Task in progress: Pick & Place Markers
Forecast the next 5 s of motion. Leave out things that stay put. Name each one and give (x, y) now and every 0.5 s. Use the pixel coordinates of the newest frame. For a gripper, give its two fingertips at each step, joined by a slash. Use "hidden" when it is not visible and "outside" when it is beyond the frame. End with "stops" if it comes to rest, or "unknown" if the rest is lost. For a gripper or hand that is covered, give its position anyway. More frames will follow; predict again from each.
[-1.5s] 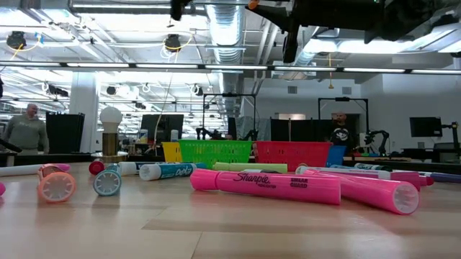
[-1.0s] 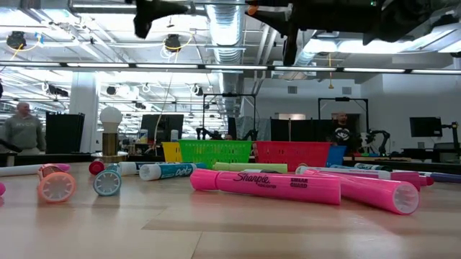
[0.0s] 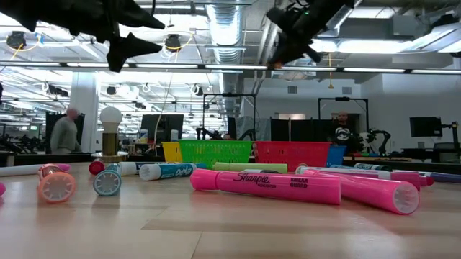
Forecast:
white marker with orange cap: (278, 65) (296, 97) (313, 128) (313, 136) hidden hidden hidden hidden hidden hidden hidden
robot's left gripper: (164, 49)/(165, 29) (166, 41)/(168, 25) (167, 39)/(169, 22) (166, 40)/(169, 25) (166, 40)/(169, 24) (166, 39)/(169, 22) (166, 38)/(169, 21) (167, 37)/(169, 19) (157, 39)/(150, 12) (104, 91)/(106, 62) (99, 97)/(104, 67)
robot's right gripper: (272, 66)/(273, 67) (303, 94)/(305, 94) (318, 135)/(318, 134) (322, 147)/(321, 147) (312, 149)/(311, 148) (311, 156)/(311, 156) (313, 156)/(311, 155) (285, 98)/(287, 100) (304, 32)/(305, 38) (338, 18)/(337, 27) (359, 15)/(355, 25)

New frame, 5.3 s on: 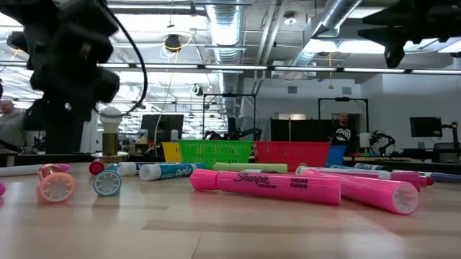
white marker with pink cap: (32, 170) (32, 170) (32, 170) (33, 170) (34, 170) (36, 140) (115, 46) (174, 22) (217, 13) (238, 5) (238, 7)
robot's left gripper: (70, 145)/(83, 124) (39, 156)/(59, 139) (36, 167)/(56, 157) (27, 179)/(47, 172) (36, 179)/(43, 178) (31, 155)/(37, 151) (137, 36)/(139, 29) (187, 20)/(187, 13) (228, 11)/(228, 4) (241, 6)/outside (241, 6)/outside
robot's right gripper: (360, 23)/(356, 33) (361, 22)/(357, 33) (359, 26)/(356, 36) (359, 26)/(356, 36) (359, 26)/(356, 36) (359, 25)/(356, 37) (357, 26)/(355, 38) (355, 26)/(353, 39) (317, 14)/(313, 33) (278, 13)/(274, 41) outside/(242, 28)

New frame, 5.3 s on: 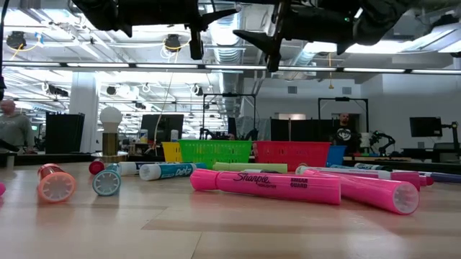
white marker with pink cap: (238, 8) (237, 11) (236, 15) (238, 20) (245, 38) (252, 55) (285, 70) (312, 83) (313, 95) (310, 104) hidden
robot's left gripper: (241, 8)/(241, 2) (241, 12)/(241, 5) (241, 15)/(241, 6) (240, 22)/outside (209, 45)/(207, 23) (169, 57)/(165, 36) (157, 68)/(153, 46) (157, 67)/(153, 46) (158, 66)/(153, 44) stops
robot's right gripper: (236, 1)/(233, 30) (234, 8)/(232, 20) (233, 12)/(233, 16) (233, 13)/(233, 17) (233, 24)/(233, 27) (248, 54)/(249, 57) (287, 68)/(288, 70) (312, 91)/(313, 92) (318, 99)/(319, 100) (308, 115)/(309, 115) (317, 141)/(317, 140)

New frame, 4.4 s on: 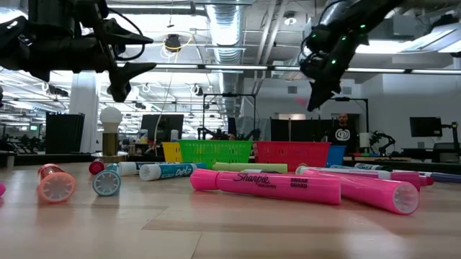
robot's left gripper: (158, 64)/(153, 43) (158, 63)/(153, 42) (158, 63)/(153, 42) (158, 62)/(153, 41) (158, 61)/(153, 40) (158, 61)/(153, 40) (157, 61)/(152, 38) (148, 14)/outside outside outside outside
robot's right gripper: (309, 111)/(310, 111) (315, 136)/(315, 136) (320, 157)/(319, 157) (318, 159)/(318, 159) (320, 158)/(319, 156) (304, 108)/(306, 108) (302, 45)/(304, 50) (307, 45)/(309, 52) (330, 42)/(332, 50) (345, 44)/(346, 53) (349, 47)/(349, 56)

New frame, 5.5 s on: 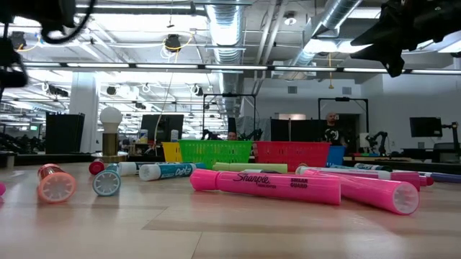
white marker with pink cap: (1, 189) (1, 189) (1, 189) (1, 189) (2, 190) (4, 188) (8, 186) (14, 183) hidden hidden hidden
orange highlighter: (55, 183) (55, 183) (55, 183) (55, 183) (55, 183) (55, 183) (55, 183) (62, 183) (47, 184) (43, 184) (42, 184)
robot's left gripper: outside (45, 89)/(17, 45) (34, 97)/outside (0, 168)/outside outside (10, 190)/outside (9, 190)/outside outside outside (43, 31)/(40, 21) outside

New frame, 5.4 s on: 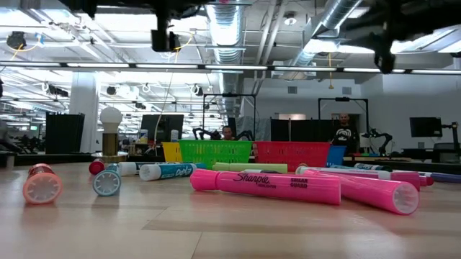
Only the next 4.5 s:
white marker with pink cap: hidden (231, 13) (238, 21) (238, 21) (238, 22) (238, 22) (238, 24) (249, 35) (266, 50) (290, 73)
robot's left gripper: outside (239, 16)/(239, 10) (242, 22)/(242, 17) (242, 23)/(242, 17) (242, 24)/(242, 19) (241, 25)/(242, 18) (241, 29)/(242, 18) (238, 30)/(237, 1) (213, 36)/(212, 12) (191, 60)/(191, 42)
robot's right gripper: (339, 32)/(339, 44) (305, 21)/(304, 38) (275, 14)/(273, 44) (242, 1)/(240, 32) outside/(230, 29) (232, 12)/(231, 23) (232, 18)/(232, 22) (234, 22)/(234, 26) (254, 41)/(255, 44) (286, 75)/(287, 77)

